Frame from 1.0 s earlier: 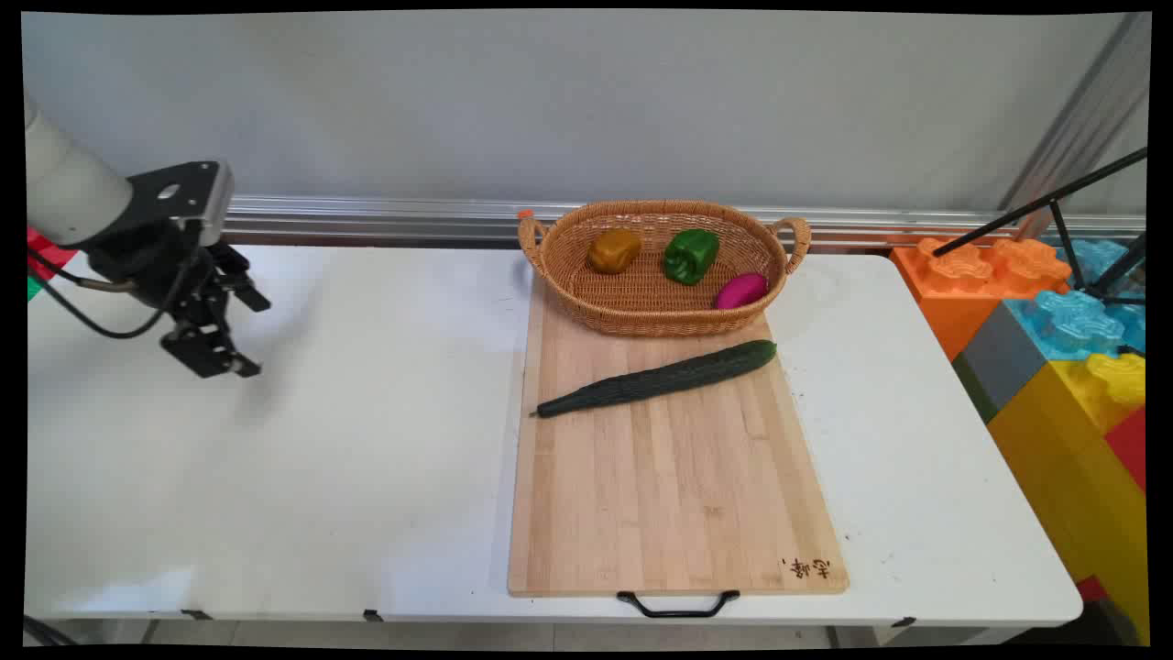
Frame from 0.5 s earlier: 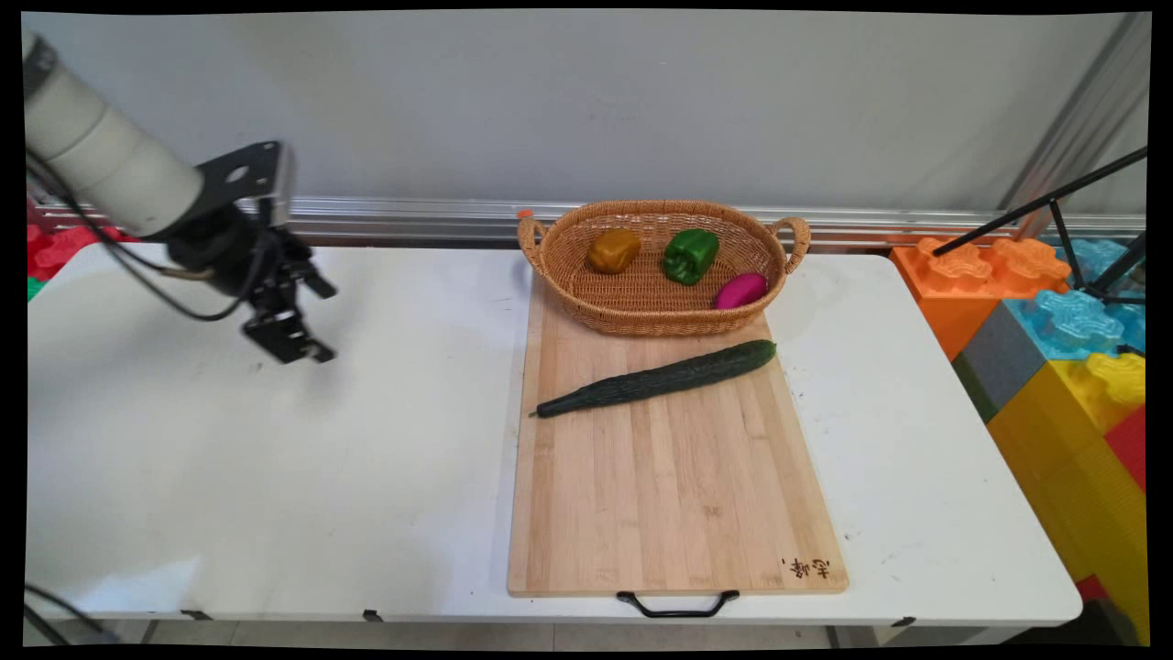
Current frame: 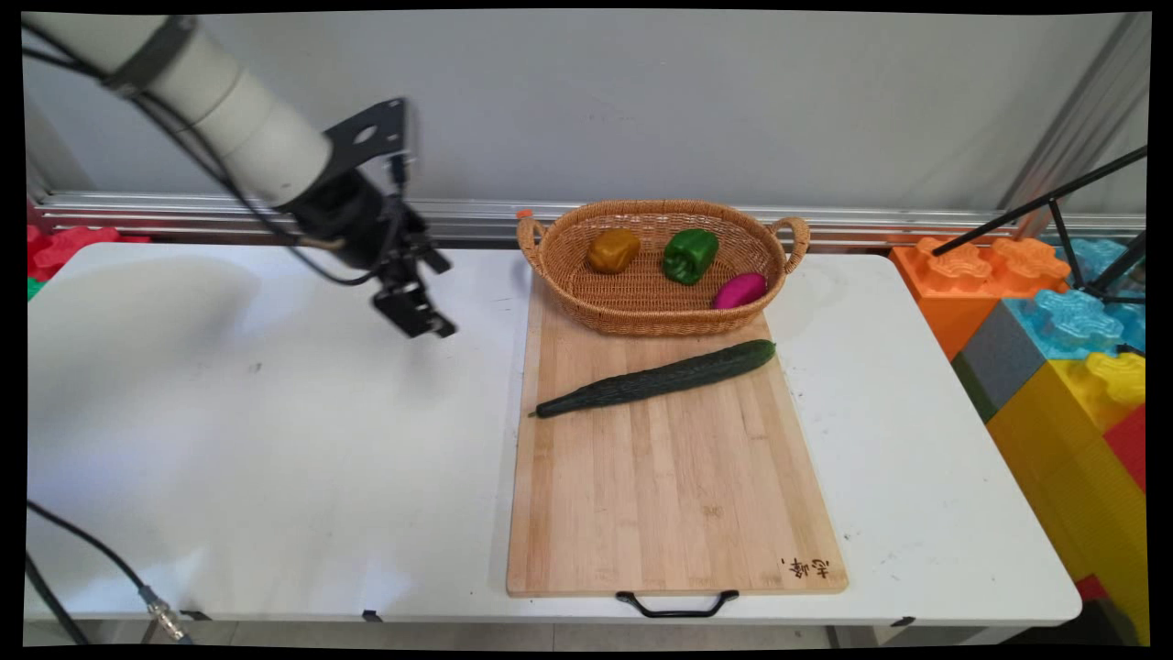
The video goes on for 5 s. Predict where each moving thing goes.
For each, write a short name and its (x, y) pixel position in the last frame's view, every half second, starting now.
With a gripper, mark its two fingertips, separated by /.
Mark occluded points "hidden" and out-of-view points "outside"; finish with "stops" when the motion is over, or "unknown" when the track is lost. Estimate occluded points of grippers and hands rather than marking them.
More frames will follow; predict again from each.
long green cucumber: (658, 379) (658, 379) (658, 379) (658, 379) (658, 379) (659, 377) (683, 364) (732, 299) (745, 213) (715, 191) (696, 227)
black robot gripper: (449, 330)/(445, 266) (535, 338)/(525, 276) (592, 364)/(581, 307) (618, 389)/(611, 338) (625, 395)/(617, 356) (632, 399)/(625, 371) (657, 386)/(648, 359) (704, 325)/(693, 298) (715, 241)/(704, 218) (689, 218)/(676, 196) (677, 251)/(663, 223)

